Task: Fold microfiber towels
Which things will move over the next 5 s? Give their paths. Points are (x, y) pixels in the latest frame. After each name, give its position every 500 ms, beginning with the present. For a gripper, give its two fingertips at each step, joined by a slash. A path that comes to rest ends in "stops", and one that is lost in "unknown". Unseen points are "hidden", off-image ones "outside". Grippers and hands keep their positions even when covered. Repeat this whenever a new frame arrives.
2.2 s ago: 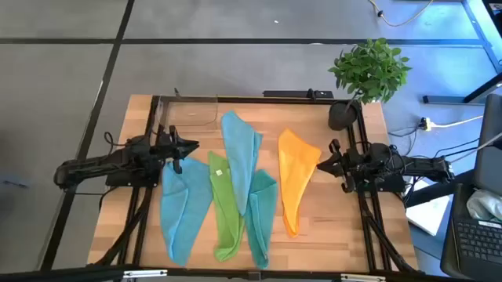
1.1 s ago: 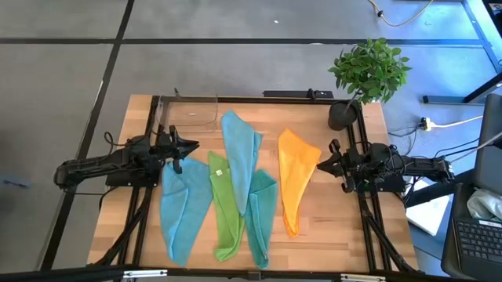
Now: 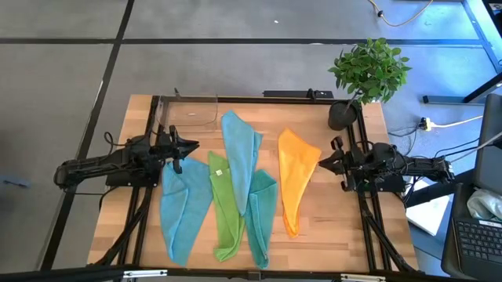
robot's left gripper: (199, 143)/(199, 145) (199, 143)/(199, 145) (199, 143)/(199, 145) (193, 132)/(193, 135) (207, 136)/(208, 139) (229, 153)/(229, 156) (236, 175)/(236, 179) (232, 176)/(232, 180) (220, 168)/(222, 171) (217, 155)/(219, 159) (220, 162)/(222, 166)
robot's right gripper: (319, 164)/(319, 163) (321, 160)/(320, 158) (317, 172)/(316, 171) (310, 158)/(310, 154) (294, 150)/(295, 143) (290, 164)/(290, 157) (288, 169)/(288, 162) (279, 180)/(278, 173) (247, 188)/(245, 181) (231, 203)/(229, 196) (230, 205)/(228, 198)

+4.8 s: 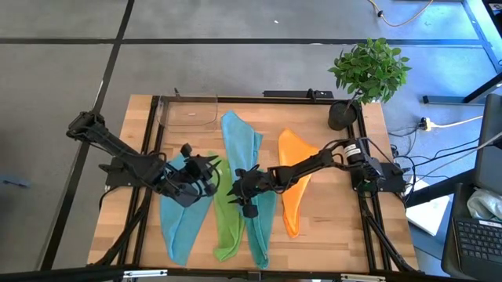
robot's left gripper: (219, 158)/(221, 161) (221, 163)/(223, 167) (223, 169)/(225, 172) (230, 179)/(231, 183) (229, 185)/(230, 188) (229, 191)/(229, 191) (231, 181)/(231, 181) (248, 189)/(248, 189) (274, 189)/(273, 196) (250, 200)/(249, 209) (244, 208)/(241, 217)
robot's right gripper: (229, 203)/(228, 196) (230, 208)/(229, 201) (235, 207)/(233, 200) (253, 196)/(251, 189) (264, 201)/(262, 193) (271, 197)/(270, 189) (245, 204)/(244, 196) (269, 189)/(269, 182) (302, 169)/(304, 161) (305, 172)/(307, 164) (304, 179)/(305, 171)

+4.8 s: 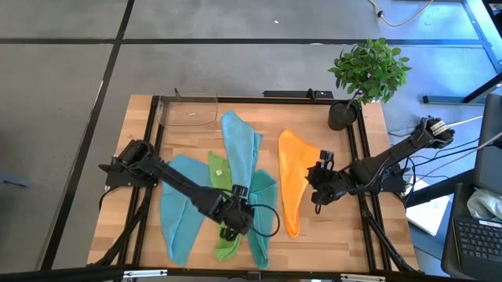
light blue microfiber towel: (241, 153) (241, 153) (241, 153) (241, 153) (240, 156) (239, 158) (240, 162) (241, 166) stops
robot's left gripper: (246, 209)/(243, 218) (243, 210)/(239, 217) (245, 204)/(242, 212) (245, 204)/(245, 205) (243, 180)/(243, 180) (243, 162)/(243, 162) (245, 159)/(245, 159) stops
robot's right gripper: (306, 177)/(307, 169) (304, 178)/(305, 170) (303, 176)/(305, 168) (303, 176)/(305, 168) (289, 181)/(290, 173) (272, 187)/(272, 176) (262, 181)/(263, 166) (257, 190)/(257, 177) (255, 188)/(254, 181) (253, 185)/(253, 181) (250, 185)/(250, 180)

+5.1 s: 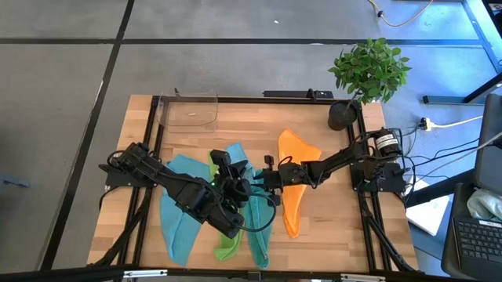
light blue microfiber towel: (242, 168) (247, 157) (250, 147) (247, 143) (244, 139) (243, 150) (247, 155) (243, 130) (250, 137) (251, 125) (250, 119)
robot's left gripper: (247, 162)/(247, 162) (242, 160)/(242, 160) (242, 133)/(242, 133) (228, 108)/(228, 108) (218, 118)/(218, 118) (213, 158)/(213, 158) (212, 155)/(212, 155) (210, 124)/(210, 124) (209, 128)/(209, 128) (203, 115)/(203, 115) (201, 111)/(201, 111)
robot's right gripper: (250, 184)/(250, 180) (257, 158)/(257, 158) (278, 115)/(278, 115) (292, 97)/(292, 97) (290, 100)/(290, 100) (282, 150)/(282, 150) (285, 133)/(285, 133) (287, 102)/(287, 102) (285, 108)/(285, 108) (286, 97)/(286, 97) (287, 89)/(287, 89)

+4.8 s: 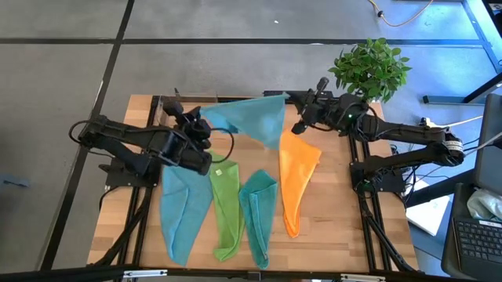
light blue microfiber towel: (251, 118) (248, 122) (246, 127) (243, 132) (249, 161) (253, 180) (252, 178) (251, 173) (251, 172) stops
robot's left gripper: (200, 108)/(200, 108) (201, 111)/(201, 111) (194, 103)/(194, 103) (201, 132)/(201, 132) (219, 188)/(219, 188) (226, 221)/(226, 221) (223, 200)/(223, 200) (216, 175)/(216, 175) (218, 169)/(218, 169) (215, 163)/(215, 163) (217, 159)/(220, 162)
robot's right gripper: (285, 92)/(286, 92) (287, 90)/(287, 90) (286, 90)/(286, 90) (278, 128)/(278, 127) (290, 181)/(290, 181) (302, 206)/(302, 205) (291, 184)/(291, 184) (287, 158)/(287, 158) (284, 152)/(284, 152) (282, 147)/(282, 147) (282, 146)/(283, 144)

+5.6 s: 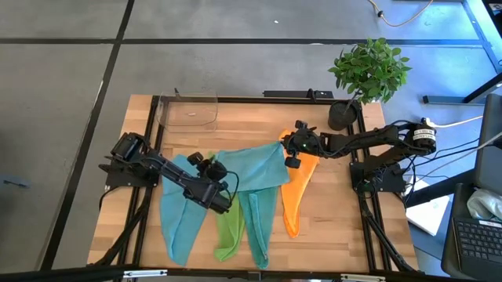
robot's left gripper: (214, 157)/(216, 160) (220, 146)/(222, 150) (232, 140)/(232, 144) (227, 146)/(228, 150) (223, 150)/(224, 153) (223, 151)/(223, 155) (222, 152)/(222, 155) (220, 153)/(220, 153) (218, 153)/(218, 153) (216, 153)/(216, 154) (221, 150)/(221, 151)
robot's right gripper: (281, 142)/(282, 139) (279, 151)/(280, 148) (277, 152)/(277, 149) (277, 153)/(278, 149) (277, 153)/(278, 149) (277, 154)/(278, 150) (277, 156)/(277, 152) (277, 154)/(277, 151) (277, 151)/(277, 151) (275, 148)/(275, 148) (273, 147)/(273, 147)

